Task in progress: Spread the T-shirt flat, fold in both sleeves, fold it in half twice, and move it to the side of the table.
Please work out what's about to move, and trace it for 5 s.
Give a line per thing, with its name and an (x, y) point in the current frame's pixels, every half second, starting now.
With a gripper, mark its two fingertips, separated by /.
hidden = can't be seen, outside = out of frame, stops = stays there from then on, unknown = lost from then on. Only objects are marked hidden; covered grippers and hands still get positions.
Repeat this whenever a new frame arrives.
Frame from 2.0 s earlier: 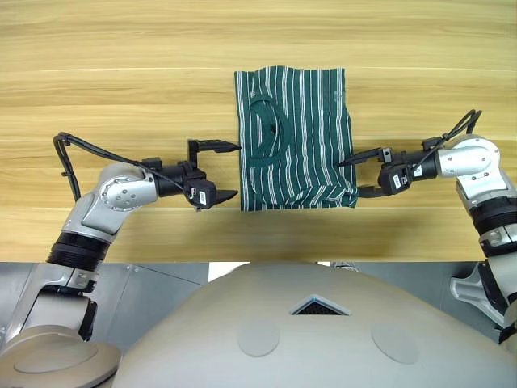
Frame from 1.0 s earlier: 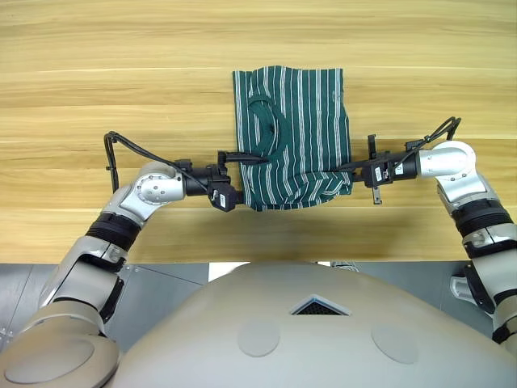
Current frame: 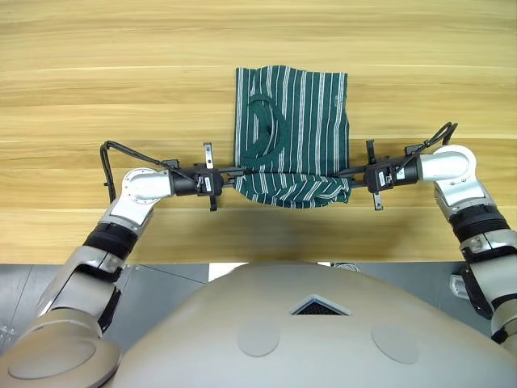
green striped T-shirt: (292, 137) (287, 126) (282, 116) (280, 110) (276, 106) (275, 103) (274, 99) (272, 96) (271, 94) stops
left gripper: (253, 171)/(252, 181) (249, 144)/(250, 152) (246, 118)/(247, 123) (245, 102)/(246, 107) (240, 108)/(242, 112) (232, 97)/(240, 104) (223, 87)/(239, 95) (205, 77)/(225, 83) (179, 69)/(203, 69) (154, 61)/(182, 55) (146, 54)/(178, 50)
right gripper: (332, 175)/(334, 185) (330, 135)/(332, 144) (329, 96)/(330, 103) (326, 90)/(326, 97) (311, 78)/(312, 86) (310, 69)/(308, 81) (310, 60)/(304, 76) (317, 45)/(307, 60) (329, 26)/(314, 35) (341, 8)/(322, 10) (334, 9)/(314, 17)

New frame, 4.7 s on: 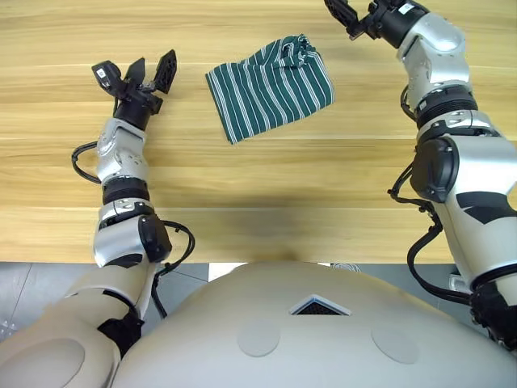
green striped T-shirt: (270, 90) (270, 90) (270, 90) (270, 90) (269, 88) (372, 70) (401, 68) (405, 69) (386, 64) (360, 57) (334, 50)
left gripper: (144, 57)/(173, 49) (148, 51)/(182, 50) (152, 46)/(191, 51) (155, 41)/(197, 50) (150, 42)/(193, 51) (140, 43)/(184, 50) (129, 45)/(174, 51) (118, 46)/(164, 53) (115, 46)/(162, 55) stops
right gripper: (346, 0)/(325, 0) (326, 15)/(307, 28) (307, 30)/(289, 56) (285, 33)/(267, 71) (273, 53)/(258, 89) (392, 56)/(363, 71) (439, 47)/(406, 59) (459, 37)/(427, 52) (438, 39)/(406, 54) (407, 45)/(375, 59) (376, 50)/(344, 65)

